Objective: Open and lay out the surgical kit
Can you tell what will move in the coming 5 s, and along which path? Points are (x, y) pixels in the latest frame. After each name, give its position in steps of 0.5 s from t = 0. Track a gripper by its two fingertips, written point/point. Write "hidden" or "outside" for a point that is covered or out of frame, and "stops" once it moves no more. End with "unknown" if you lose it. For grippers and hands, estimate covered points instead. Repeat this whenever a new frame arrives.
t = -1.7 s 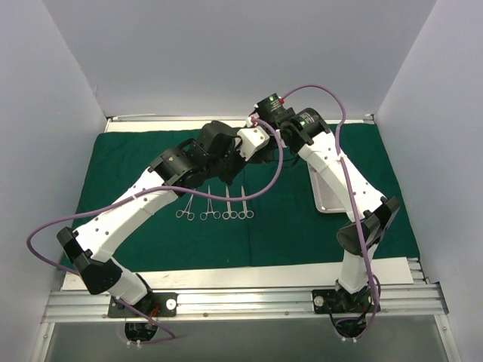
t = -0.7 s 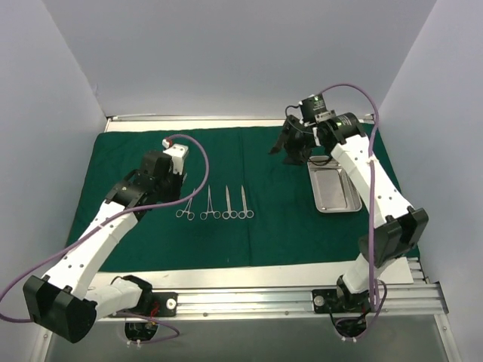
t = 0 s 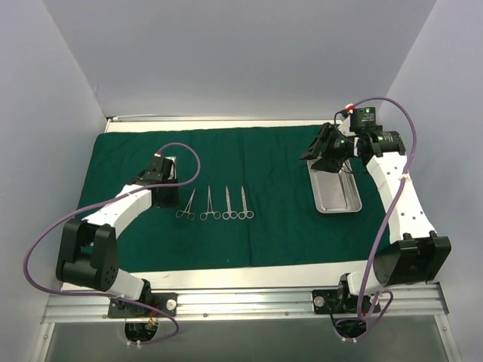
slim steel tweezers: (343, 190) (343, 190) (343, 190) (343, 190) (343, 190) (343, 190) (343, 190) (337, 187) (320, 177) (289, 162) (262, 156)
left gripper: (169, 206)/(171, 206) (169, 208)/(171, 208) (168, 211)/(172, 211) (170, 209)/(178, 208) (182, 200)/(189, 198) (193, 191)/(199, 189) (194, 187)/(200, 184) (197, 186)/(204, 182) (209, 177)/(217, 174) (234, 167)/(240, 163) (252, 170)/(258, 165)
right gripper: (300, 158)/(312, 168) (301, 158)/(313, 167) (303, 157)/(315, 167) (307, 160)/(318, 169) (317, 167)/(326, 174) (328, 174)/(335, 179) (329, 176)/(335, 180) (329, 179)/(334, 182) (318, 172)/(321, 174) (288, 156)/(290, 158) (261, 150)/(263, 153)

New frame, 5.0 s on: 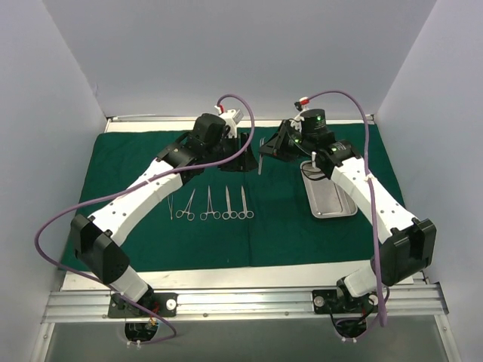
slim steel tweezers: (261, 156) (256, 157) (230, 163) hidden (158, 197) (159, 200) (161, 204) (162, 207) stops
left gripper: (253, 170)/(259, 165) (253, 167)/(257, 165) (229, 172)/(232, 171) (179, 195)/(182, 195) (157, 206)/(159, 206) (157, 209)/(159, 209) (158, 213)/(161, 213) (157, 215)/(164, 215) (157, 211)/(167, 212) (164, 182)/(176, 180) (169, 183)/(181, 181)
right gripper: (260, 149)/(262, 152) (255, 149)/(258, 152) (253, 151)/(261, 156) (261, 160)/(273, 166) (265, 162)/(276, 168) (265, 162)/(277, 168) (266, 163)/(277, 169) (267, 163)/(279, 169) (276, 163)/(287, 169) (314, 163)/(323, 171) (310, 168)/(319, 175)

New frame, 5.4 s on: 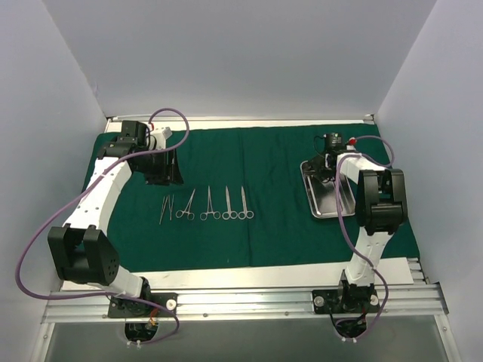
long steel tweezers: (338, 195) (343, 186) (296, 188) (248, 190) (229, 218) (228, 221) (228, 217) (218, 188) (211, 167) (210, 156) (213, 154)
left gripper: (173, 184)/(183, 183) (174, 185)/(184, 183) (185, 181)/(194, 178) (196, 177)/(203, 173) (203, 190)/(209, 187) (216, 209)/(222, 206) (220, 209)/(223, 208) (212, 185)/(214, 184) (207, 167)/(209, 165) (206, 156)/(207, 155) (208, 160)/(205, 154)
right gripper: (308, 172)/(317, 179) (312, 173)/(318, 177) (281, 183)/(285, 187) (249, 193)/(251, 196) (234, 221)/(236, 224) (232, 223)/(235, 226) (232, 219)/(237, 223) (245, 181)/(254, 186) (228, 156)/(235, 169) (209, 147)/(213, 162) (210, 150)/(212, 155)

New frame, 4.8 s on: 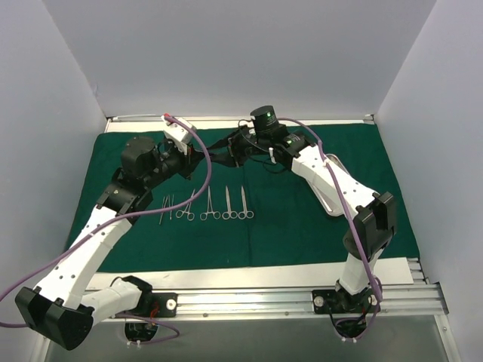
long steel tweezers: (211, 155) (217, 152) hidden hidden hidden hidden hidden (225, 150) (223, 153) (222, 158) hidden
left gripper: (205, 155)/(207, 153) (214, 170)/(201, 156) (222, 162)/(210, 144) (235, 162)/(227, 149) (245, 162)/(241, 152) (236, 159)/(232, 149) (223, 158)/(219, 149) (218, 163)/(217, 150) (215, 171)/(220, 150) (214, 176)/(222, 154) (226, 169)/(231, 160)
right gripper: (207, 150)/(209, 157) (217, 149)/(219, 152) (226, 146)/(228, 149) (226, 146)/(228, 149) (226, 146)/(229, 149) (226, 146)/(228, 149) (226, 147)/(228, 150) (225, 148)/(227, 151) (223, 151)/(225, 154) (221, 156)/(224, 159) (222, 156)/(225, 161)

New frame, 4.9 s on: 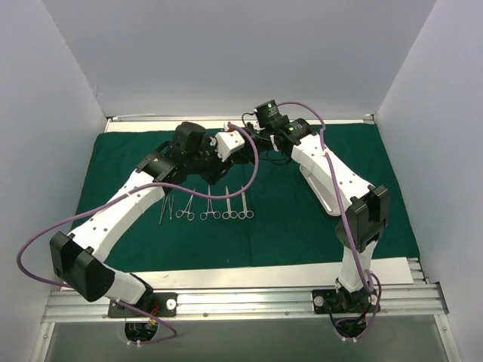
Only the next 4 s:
long steel tweezers: hidden hidden (168, 176) (158, 202) (150, 205) (151, 207) stops
left gripper: (226, 170)/(232, 161) (223, 161)/(226, 159) (164, 183)/(166, 182) (156, 206)/(158, 206) (149, 211)/(152, 211) (149, 213)/(152, 213) (149, 216)/(157, 215) (168, 178)/(153, 151) (183, 176)/(155, 155)
right gripper: (223, 158)/(225, 161) (220, 149)/(225, 163) (264, 143)/(276, 155) (266, 157)/(278, 168) (270, 158)/(282, 169) (269, 158)/(282, 169) (272, 153)/(283, 165) (276, 177)/(299, 189) (272, 189)/(296, 199)

